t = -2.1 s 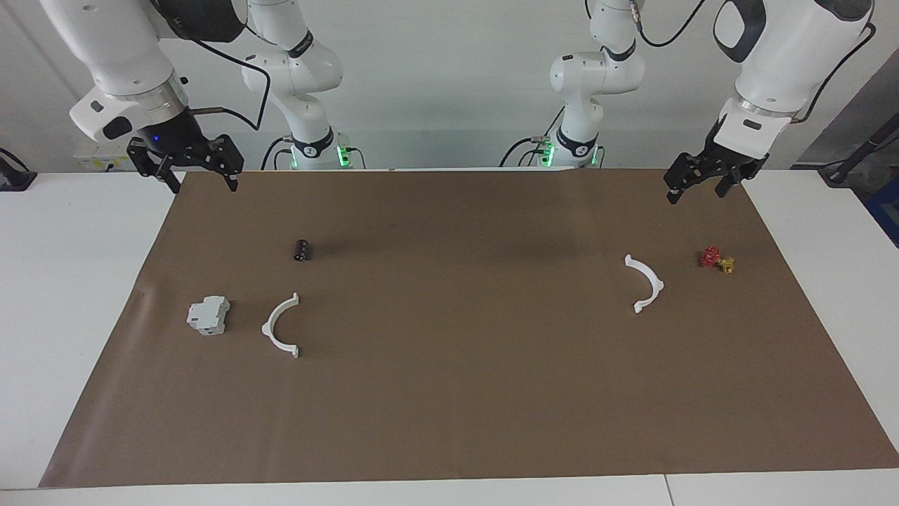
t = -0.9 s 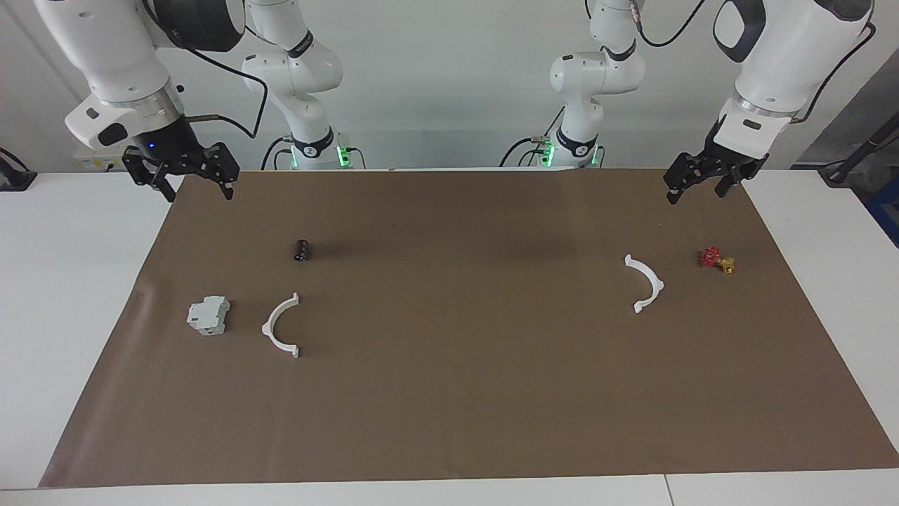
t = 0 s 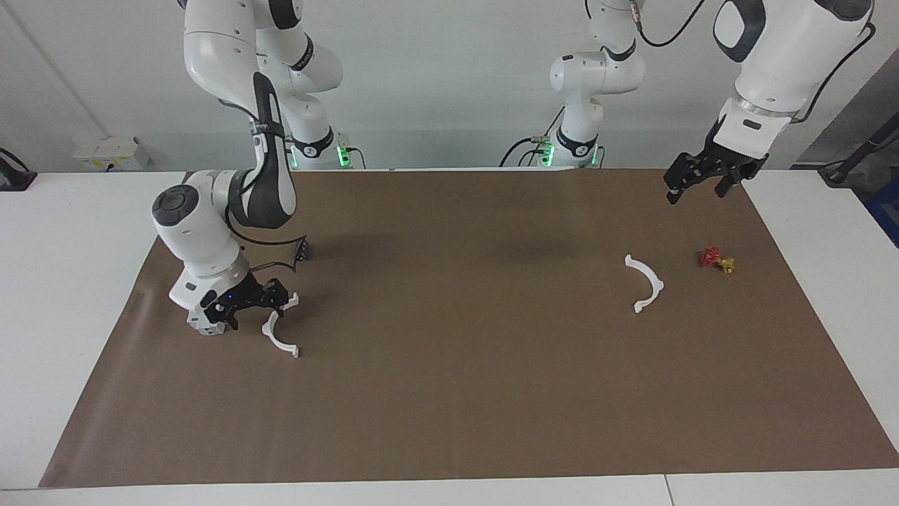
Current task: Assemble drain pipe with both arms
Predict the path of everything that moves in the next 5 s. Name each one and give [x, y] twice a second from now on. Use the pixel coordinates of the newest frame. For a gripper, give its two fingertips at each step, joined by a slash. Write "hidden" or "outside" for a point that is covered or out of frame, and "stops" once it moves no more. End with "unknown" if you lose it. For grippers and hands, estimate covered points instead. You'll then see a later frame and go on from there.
white half-ring pipe clamp: [279, 325] [279, 325] [281, 321] [327, 309] [402, 286] [445, 288] stops
robot's right gripper: [236, 326]/[279, 315] [247, 334]/[285, 321] [262, 333]/[273, 329] [288, 320]/[297, 318] [385, 286]/[394, 286] [432, 289]/[440, 289] [435, 293]/[443, 293] [431, 294]/[439, 294] [429, 294]/[438, 294] stops

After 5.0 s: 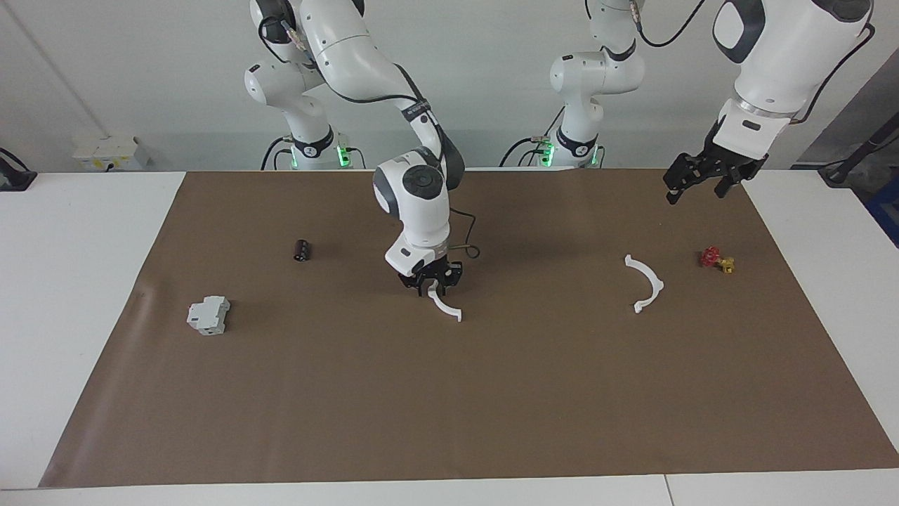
white half-ring pipe clamp: [645, 284] [645, 284] [645, 284] [645, 284] [645, 284] [645, 284] [645, 284] [645, 284] [638, 286] [625, 289] [575, 286]
robot's left gripper: [676, 199]/[721, 192] [673, 212]/[717, 205] [674, 230]/[712, 221] [654, 254]/[685, 242] [649, 276]/[678, 263] [638, 289]/[666, 277] [644, 285]/[678, 279] [646, 284]/[679, 279] [654, 286]/[663, 284] [635, 289]/[642, 287] [582, 286]/[589, 283]
robot's right gripper: [422, 294]/[442, 294] [380, 285]/[421, 287] [269, 264]/[316, 266] [215, 219]/[264, 221] [185, 219]/[234, 218] [181, 197]/[233, 195] [177, 185]/[230, 184] stops

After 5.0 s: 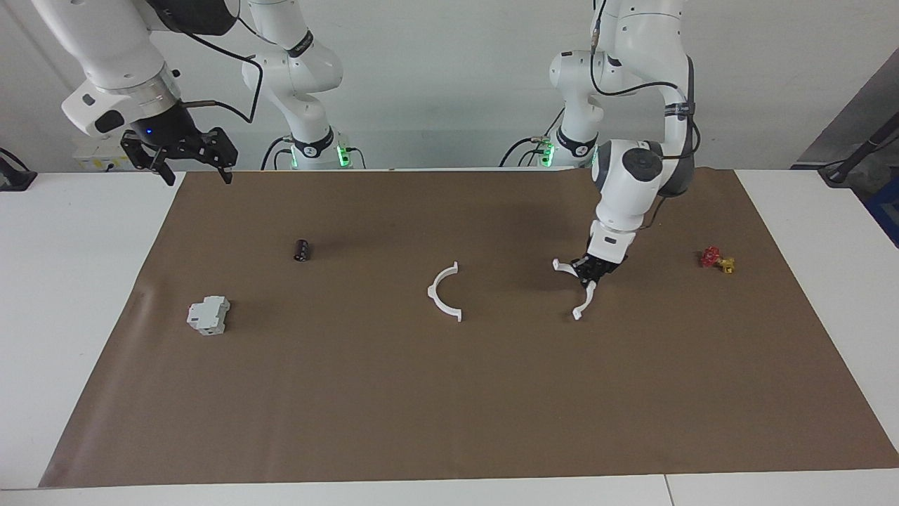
white half-ring pipe clamp: [577, 287] [528, 277] [498, 281] [484, 286] [479, 287] stops
robot's left gripper: [586, 286]/[593, 284] [537, 277]/[544, 276] [508, 279]/[515, 277] [490, 287]/[497, 285] [485, 286]/[493, 285] stops

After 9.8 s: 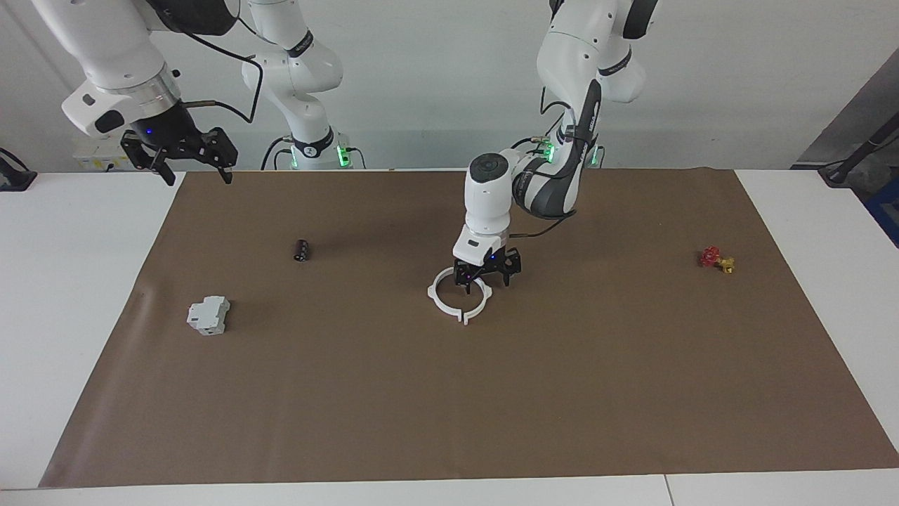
robot's left gripper: [469, 292]/[504, 285] [472, 291]/[507, 283] [483, 284]/[519, 273] [524, 264]/[560, 249] [594, 264]/[633, 249] [665, 250]/[708, 241] [672, 245]/[714, 239] [664, 213]/[707, 209] [683, 187]/[727, 182] stops

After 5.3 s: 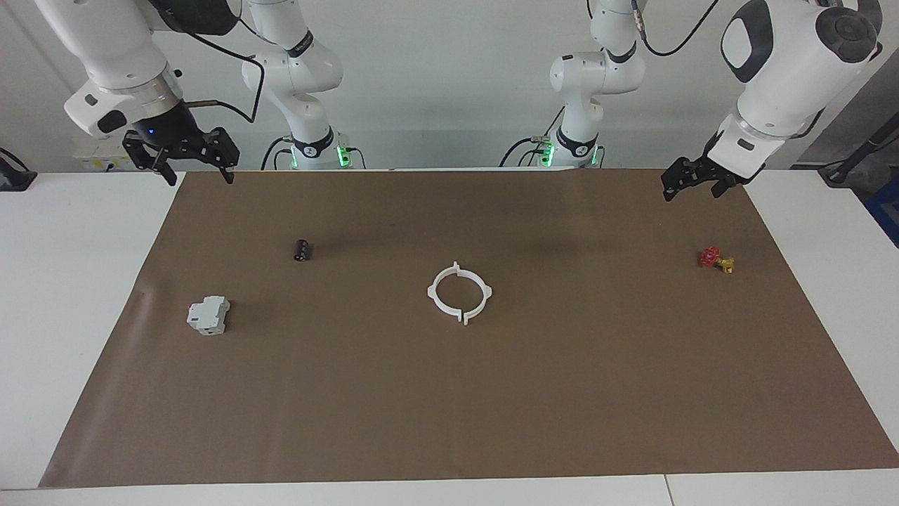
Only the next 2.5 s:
robot's left gripper: [672, 195]/[717, 191] [674, 199]/[718, 195] [679, 201]/[724, 197] [692, 212]/[737, 207] stops

